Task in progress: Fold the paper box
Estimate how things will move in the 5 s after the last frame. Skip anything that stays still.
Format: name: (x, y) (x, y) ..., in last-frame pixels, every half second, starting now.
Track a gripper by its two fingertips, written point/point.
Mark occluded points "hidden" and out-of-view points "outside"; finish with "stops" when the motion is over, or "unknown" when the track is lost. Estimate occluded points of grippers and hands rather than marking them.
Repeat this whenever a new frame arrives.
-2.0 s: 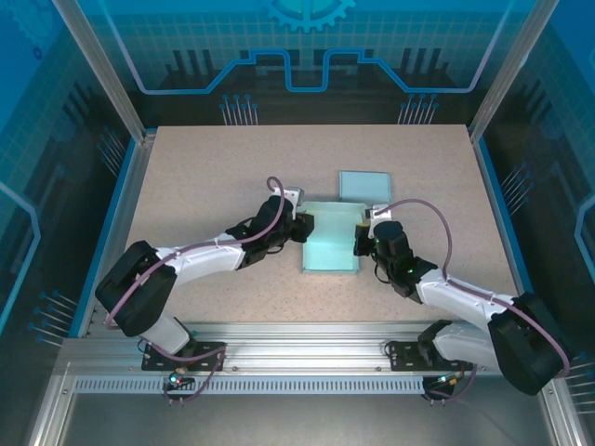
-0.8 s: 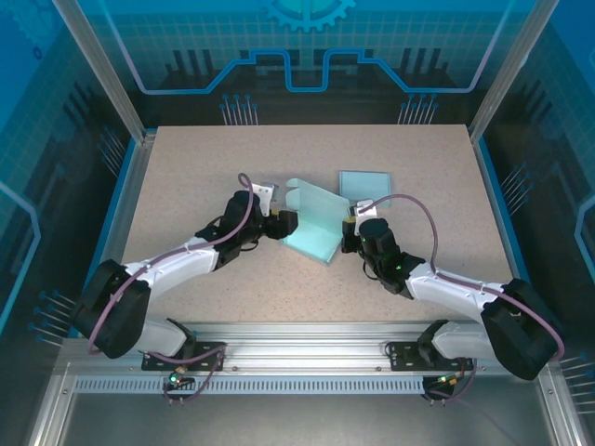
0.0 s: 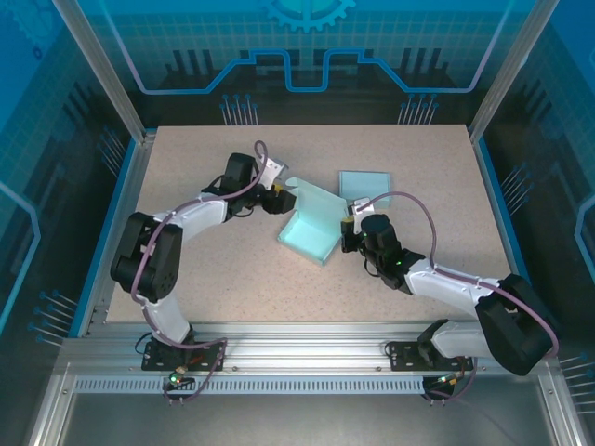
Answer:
light blue paper box: (314, 222) (312, 218) (315, 219) (317, 220) (317, 223) (316, 228) (316, 232) (316, 234) stops
robot's left gripper: (282, 190)/(295, 199) (291, 195)/(292, 196) (293, 203)/(293, 204) (291, 209)/(292, 209) (293, 218)/(293, 218) (292, 232)/(292, 232) (291, 237)/(293, 238) (285, 244)/(293, 245) (273, 247)/(291, 249) (247, 253)/(277, 252) (229, 226)/(263, 225)
robot's right gripper: (345, 220)/(346, 220) (344, 219)/(345, 219) (348, 205)/(349, 205) (343, 202)/(344, 202) (343, 211)/(344, 211) (343, 226)/(344, 226) (343, 233)/(343, 232) (344, 237)/(344, 237) (338, 239)/(354, 238) (336, 248)/(368, 244) (356, 233)/(392, 232)

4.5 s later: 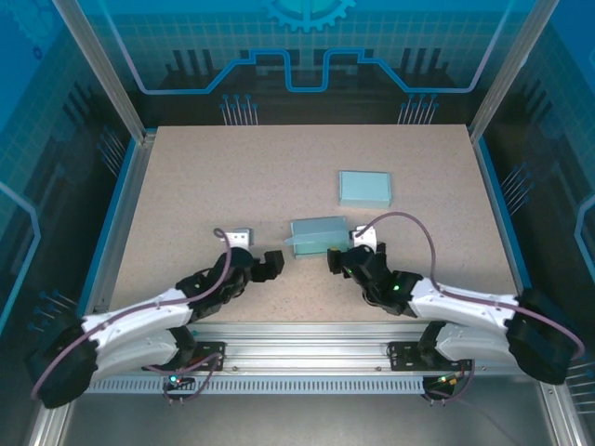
robot's left gripper: (248, 253)/(277, 253) (229, 227)/(263, 226) (266, 210)/(297, 214) (273, 227)/(303, 231) (275, 236)/(298, 238) (276, 239)/(292, 238) (276, 233)/(291, 231) (279, 236)/(282, 235) (279, 233)/(280, 232) (278, 234)/(281, 233) (272, 226)/(287, 222)
robot's right gripper: (336, 248)/(367, 244) (356, 234)/(392, 233) (341, 225)/(376, 222) (341, 236)/(373, 232) (339, 243)/(370, 240) (336, 241)/(367, 241) (330, 237)/(358, 242) (329, 238)/(352, 247) (325, 229)/(342, 240) (313, 231)/(321, 235) (316, 226)/(323, 231)

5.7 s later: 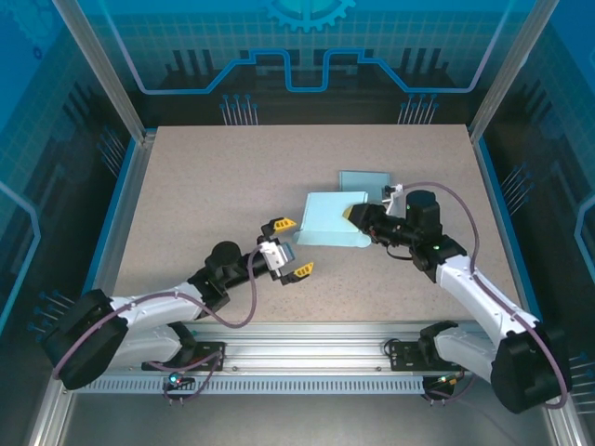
light blue paper box: (336, 219) (338, 221) (337, 221) (336, 221) (325, 244) (316, 251) (313, 250) (312, 249) (311, 248) stops
robot's left gripper: (296, 225)/(312, 260) (304, 212)/(320, 241) (314, 212)/(323, 229) (314, 221)/(318, 232) (301, 243)/(303, 257) (292, 253)/(294, 267) (293, 247)/(296, 259) (295, 244)/(299, 261) (294, 242)/(298, 259) stops
robot's right gripper: (345, 213)/(351, 220) (348, 217)/(353, 225) (349, 214)/(354, 222) (348, 216)/(359, 230) (368, 214)/(390, 229) (369, 225)/(401, 230) (344, 232)/(365, 227) (337, 236)/(352, 230) (338, 231)/(347, 227) (336, 232)/(338, 231) (336, 230)/(336, 230)

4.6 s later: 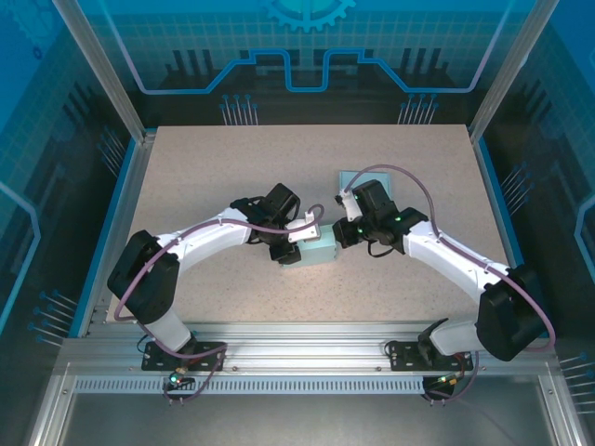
robot's left gripper: (293, 242)/(297, 257) (293, 242)/(296, 256) (292, 239)/(297, 256) (285, 221)/(295, 243) (259, 230)/(270, 240) (256, 230)/(266, 237) (260, 230)/(268, 235) (261, 232)/(269, 237) (265, 231)/(266, 231) (267, 236)/(268, 236) (267, 238)/(268, 238)

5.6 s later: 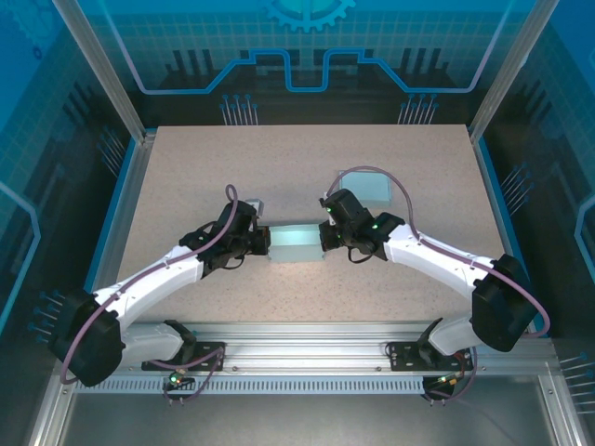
robot's right gripper: (325, 231)/(326, 231) (324, 232)/(325, 232) (324, 232)/(325, 232) (323, 232)/(324, 232) (323, 235)/(328, 234) (329, 236)/(339, 235) (326, 240)/(332, 239) (326, 241)/(328, 241) (324, 238)/(325, 238) (323, 235)/(324, 235) (329, 236)/(330, 236)

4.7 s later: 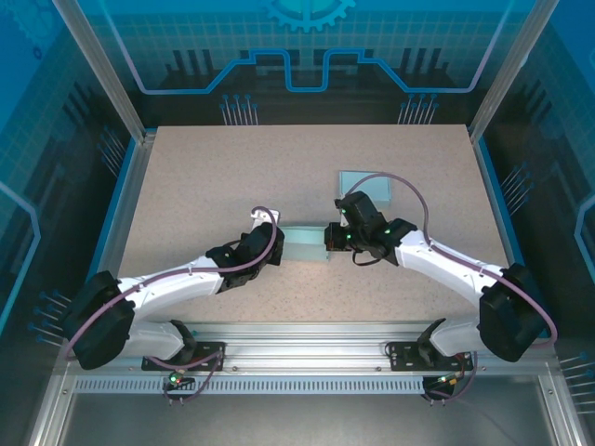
robot's left gripper: (271, 237)/(271, 237) (272, 237)/(273, 237) (258, 239)/(280, 244) (244, 221)/(274, 215) (255, 227)/(283, 218) (262, 233)/(281, 225) (268, 236)/(281, 229) (268, 237)/(282, 230) (268, 238)/(282, 231) (259, 239)/(272, 232) (264, 237)/(269, 235)
robot's right gripper: (327, 237)/(328, 237) (329, 235)/(329, 235) (329, 234)/(330, 234) (329, 234)/(329, 234) (329, 234)/(329, 234) (328, 234)/(329, 234) (325, 238)/(334, 237) (324, 230)/(341, 229) (325, 232)/(334, 232) (323, 231)/(329, 232) (322, 231)/(327, 231)

